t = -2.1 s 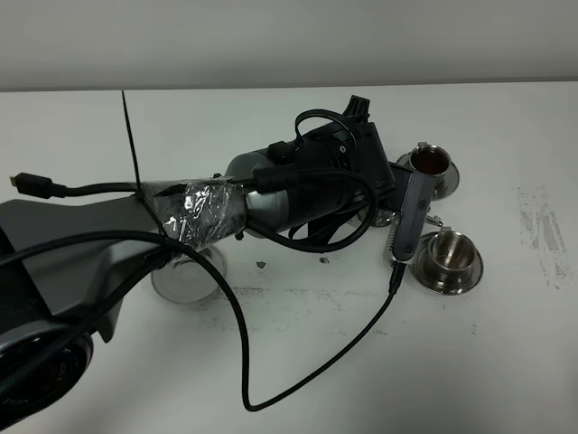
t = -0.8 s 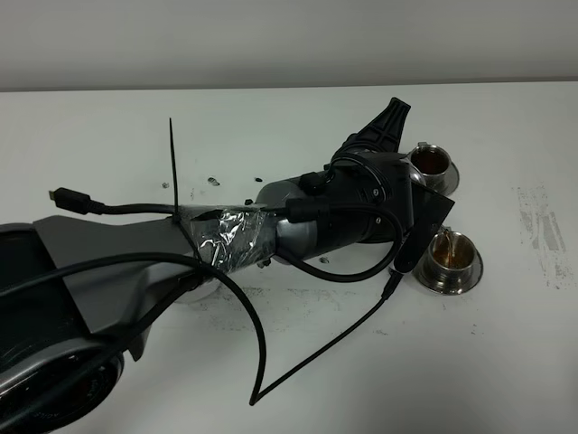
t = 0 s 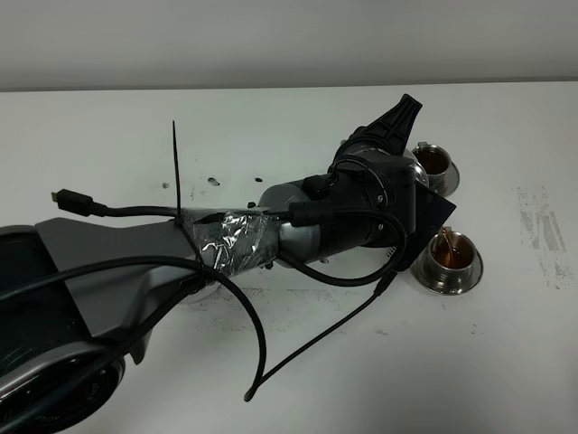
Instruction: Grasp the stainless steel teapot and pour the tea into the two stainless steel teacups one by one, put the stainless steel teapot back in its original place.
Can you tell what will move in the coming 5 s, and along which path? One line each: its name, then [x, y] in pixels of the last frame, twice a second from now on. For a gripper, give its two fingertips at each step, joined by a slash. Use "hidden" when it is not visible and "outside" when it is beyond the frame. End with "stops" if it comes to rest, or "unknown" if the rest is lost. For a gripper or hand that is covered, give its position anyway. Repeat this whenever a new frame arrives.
stainless steel teapot: [390, 180] [393, 176] [396, 171] [397, 170] [399, 168] [394, 176] [389, 184] [381, 207] [371, 241] [361, 269] [353, 279]
black robot gripper: [367, 146]/[359, 156] [371, 141]/[364, 150] [377, 136]/[369, 145] [379, 134]/[372, 143] [381, 132]/[374, 141] [373, 142]/[365, 151] [364, 151]/[357, 160] [349, 182]/[343, 193] [330, 230]/[327, 242] [313, 270]/[315, 283] [307, 287]/[311, 299]

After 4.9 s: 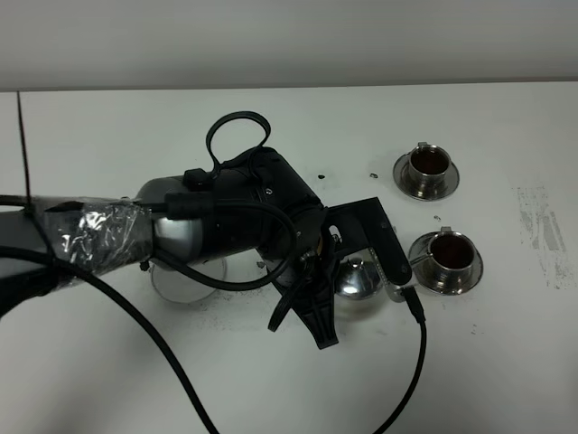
stainless steel teapot: [354, 278] [350, 282] [246, 233] [187, 240] [177, 244] [181, 250] [183, 255] stops
black robot gripper: [308, 286]/[312, 298] [304, 289]/[307, 302] [202, 250]/[210, 260] [151, 265]/[161, 273] [144, 272]/[155, 279] [149, 278]/[160, 285] [152, 284]/[163, 291] [153, 273]/[166, 282] [157, 253]/[172, 265] [129, 216]/[142, 238] [47, 157]/[45, 197]

